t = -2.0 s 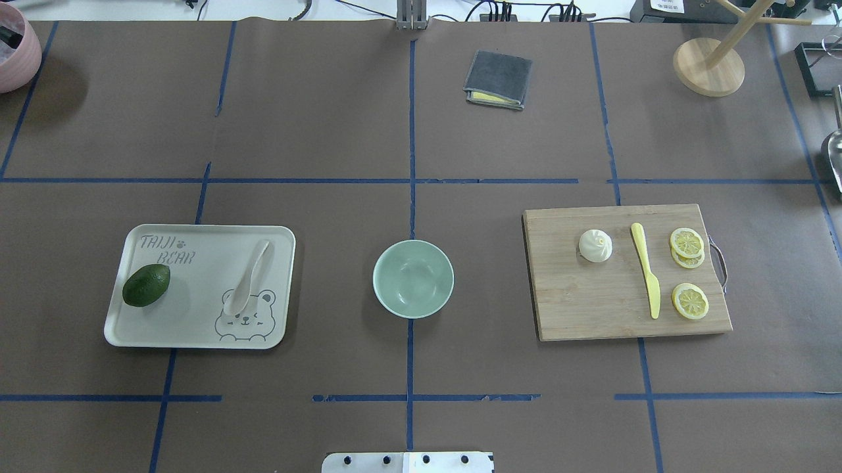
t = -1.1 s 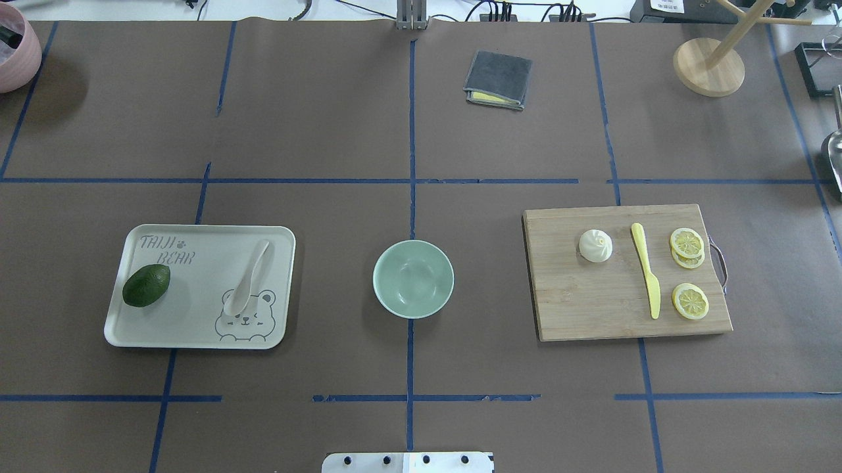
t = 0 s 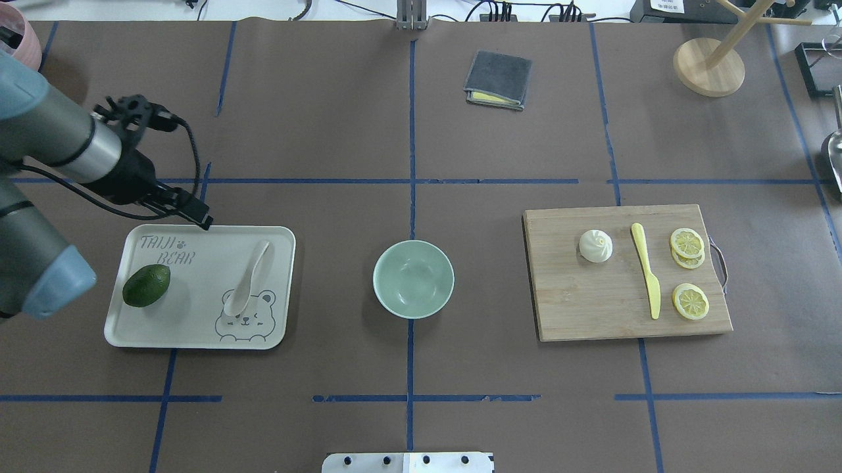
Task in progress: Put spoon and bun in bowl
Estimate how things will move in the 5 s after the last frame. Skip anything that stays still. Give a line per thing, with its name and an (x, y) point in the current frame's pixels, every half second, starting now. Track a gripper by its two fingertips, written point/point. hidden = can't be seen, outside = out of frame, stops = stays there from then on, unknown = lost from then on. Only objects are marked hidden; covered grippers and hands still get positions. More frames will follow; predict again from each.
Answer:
white ceramic spoon: (247, 281) (247, 281) (247, 281) (247, 281) (283, 265) (378, 244) (409, 258) (414, 269) stops
robot's left gripper: (166, 211)/(208, 225) (226, 238)/(268, 254) (238, 258)/(274, 274) (253, 268)/(261, 272) (288, 252)/(295, 254) (379, 226)/(387, 227) (412, 232)/(421, 232) (361, 223)/(395, 223) (275, 186)/(319, 194) (263, 183)/(307, 192) (262, 185)/(307, 194)
robot's right gripper: outside outside outside outside outside outside outside (787, 185)/(826, 178) (636, 209)/(678, 212) (582, 247)/(625, 250) (580, 250)/(624, 249)

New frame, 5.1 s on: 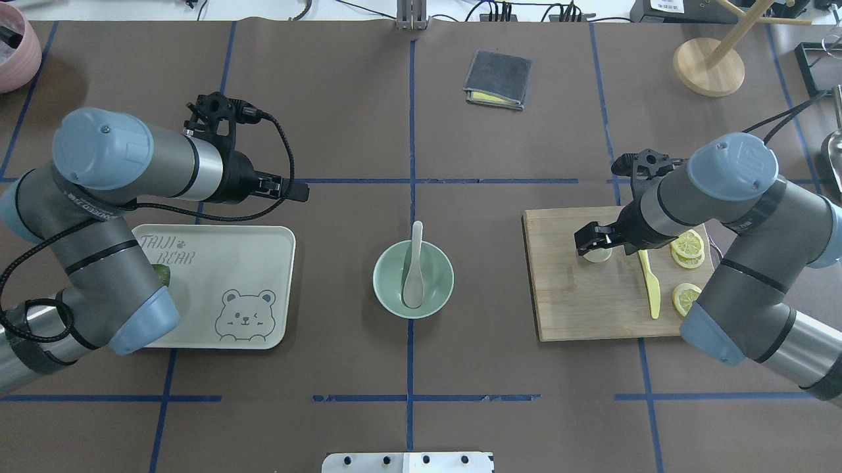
white steamed bun: (596, 246) (596, 246) (595, 245) (567, 231) (469, 252) (423, 274) (421, 283) stops
robot's left gripper: (261, 185)/(306, 194) (261, 185)/(306, 194) (260, 185)/(305, 194) (261, 184)/(307, 192) (257, 185)/(302, 193) (255, 186)/(300, 194) (253, 187)/(299, 194) (246, 190)/(292, 197) (158, 205)/(198, 225) outside outside
robot's right gripper: (581, 251)/(624, 249) (575, 254)/(615, 250) (580, 251)/(607, 248) (567, 237)/(576, 236) (456, 253)/(462, 254) (404, 277)/(422, 278) (388, 280)/(435, 283) (394, 279)/(440, 283) (513, 252)/(563, 256) (695, 193)/(743, 189) (819, 186)/outside

